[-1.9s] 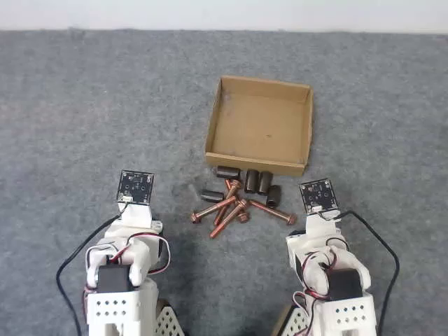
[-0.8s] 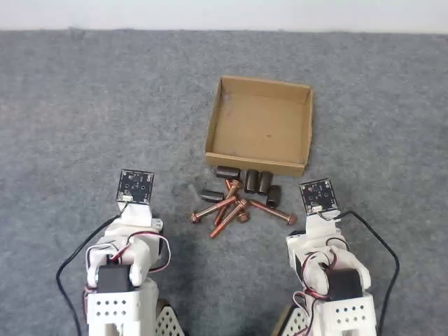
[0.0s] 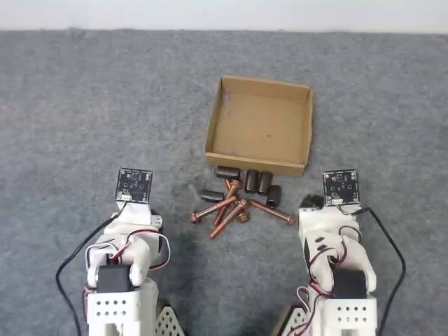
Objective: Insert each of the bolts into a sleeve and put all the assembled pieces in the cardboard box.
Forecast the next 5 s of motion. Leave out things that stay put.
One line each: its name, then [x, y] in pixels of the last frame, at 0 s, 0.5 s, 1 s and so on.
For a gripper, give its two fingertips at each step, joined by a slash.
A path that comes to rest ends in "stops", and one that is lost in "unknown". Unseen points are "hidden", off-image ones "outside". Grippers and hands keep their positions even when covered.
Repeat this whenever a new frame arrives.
black sleeve: [274, 196] [274, 196] [274, 196] [274, 196] hidden [281, 192] hidden hidden hidden [298, 197] [328, 209]
right gripper: [309, 195]/[314, 195] [298, 174]/[303, 173] [297, 176]/[304, 174] [280, 194]/[290, 192] [270, 200]/[286, 198] [280, 197]/[298, 196] [278, 196]/[297, 195] [274, 194]/[291, 193] [274, 192]/[289, 192] [285, 193]/[298, 194] [323, 206]/[335, 209]

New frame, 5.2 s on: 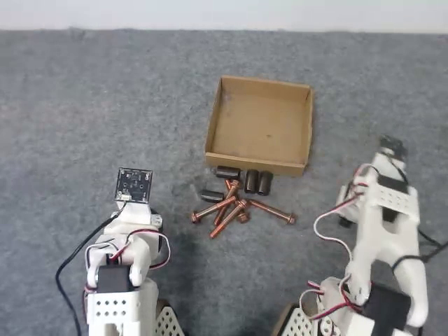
black sleeve: [348, 218] [356, 218] [362, 219] [364, 219] [375, 219] stops
left gripper: [139, 221]/[144, 221] [135, 192]/[141, 191] [145, 170]/[151, 170] [207, 183]/[212, 188] [245, 198]/[247, 212] [263, 201]/[262, 221] [274, 204]/[272, 221] [277, 208]/[275, 218] [272, 197]/[273, 204] [249, 168]/[256, 173] [201, 153]/[209, 155]
right gripper: [343, 213]/[356, 218] [351, 213]/[363, 219] [358, 213]/[369, 220] [360, 213]/[371, 220] [371, 213]/[381, 221] stops

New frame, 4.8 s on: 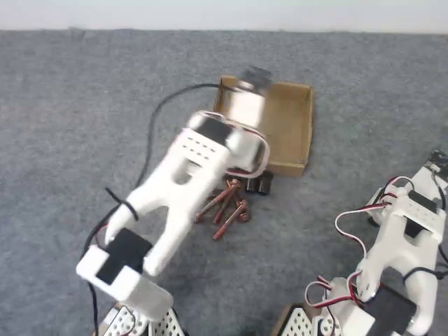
black sleeve: [377, 219] [375, 218] [373, 219] [373, 219] [373, 219] [373, 219] [373, 219] [373, 219] [373, 219] [369, 186] [364, 143]
copper bolt: hidden [162, 166] [155, 176] [154, 176] [154, 176] [155, 176] [155, 174] [157, 173] [157, 172] [154, 176] [151, 180]
left gripper: [229, 150]/[237, 153] [159, 158]/[167, 158] [152, 167]/[160, 167] [151, 167]/[160, 167] [151, 167]/[160, 167] [151, 167]/[160, 167] [151, 164]/[160, 164] [152, 164]/[161, 164] [153, 163]/[161, 163] [150, 167]/[158, 167] [147, 170]/[155, 170]
right gripper: [374, 213]/[384, 221] [372, 211]/[382, 220] [370, 213]/[380, 221] [370, 213]/[380, 221] [370, 213]/[380, 221] [370, 213]/[380, 221] [370, 213]/[380, 221] [370, 213]/[380, 221] [370, 213]/[380, 221] [365, 181]/[376, 187] [358, 140]/[371, 144]

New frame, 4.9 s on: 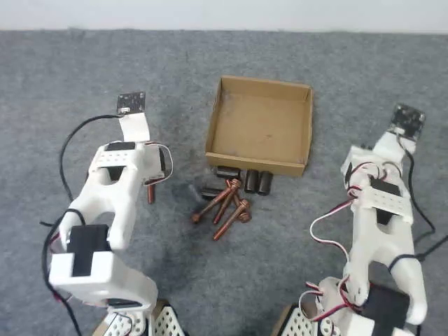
black sleeve: [365, 152] [358, 108] [348, 74] [316, 101] [281, 136] [249, 167] stops
copper bolt: [151, 180] [151, 180] [150, 178] [152, 177] [153, 177] [153, 177] [157, 167] [185, 131] [216, 108] [232, 110] [240, 122]
left gripper: [147, 170]/[155, 170] [147, 170]/[155, 170] [146, 168]/[155, 168] [148, 167]/[156, 167] [149, 167]/[158, 167] [149, 167]/[158, 167] [152, 157]/[161, 157] [181, 120]/[189, 120] [211, 98]/[220, 98] [228, 101]/[237, 102] [236, 114]/[245, 116]
right gripper: [360, 149]/[372, 153] [351, 105]/[364, 108] [340, 72]/[354, 75] [309, 99]/[323, 101] [274, 135]/[288, 135] [242, 168]/[256, 164] stops

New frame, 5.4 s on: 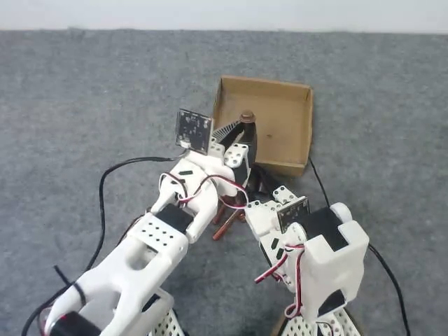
copper bolt: [246, 129] [250, 136] [250, 143] [250, 150] [249, 157] [252, 162] [259, 164] [259, 167] stops
left gripper: [242, 121]/[251, 123] [245, 129]/[255, 132] [245, 135]/[255, 139] [245, 142]/[255, 146] [243, 150]/[253, 153] [242, 153]/[256, 159] [246, 155]/[265, 166] [244, 157]/[263, 166] [225, 145]/[247, 151] [205, 134]/[230, 137] [129, 143]/[153, 138]
right gripper: [240, 169]/[254, 165] [242, 169]/[255, 165] [244, 167]/[258, 163] [245, 167]/[259, 163] [245, 167]/[259, 163] [247, 166]/[261, 162] [253, 164]/[267, 161] stops

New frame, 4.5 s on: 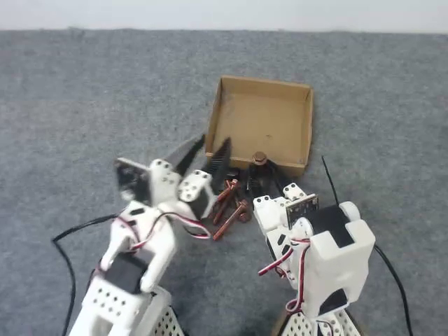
black sleeve: [259, 165] [259, 165] [262, 158] [268, 140] [275, 121] [281, 98] [286, 83] hidden [291, 121] [296, 131] [300, 131]
copper bolt: [258, 168] [258, 168] [261, 161] [268, 142] [275, 124] [281, 100] [286, 91] [288, 109] [291, 126] [296, 134] [300, 134]
left gripper: [205, 134]/[230, 137] [129, 143]/[153, 138] [87, 155]/[109, 146] [96, 170]/[111, 165] [105, 186]/[114, 184] [109, 192]/[115, 192] stops
right gripper: [252, 165]/[267, 162] [252, 165]/[267, 162] [255, 157]/[269, 154] [261, 137]/[277, 134] [267, 117]/[284, 114] [274, 94]/[290, 92] [280, 86]/[294, 84] [282, 105]/[296, 103] [284, 120]/[298, 119] [289, 128]/[304, 127] [293, 119]/[313, 118]

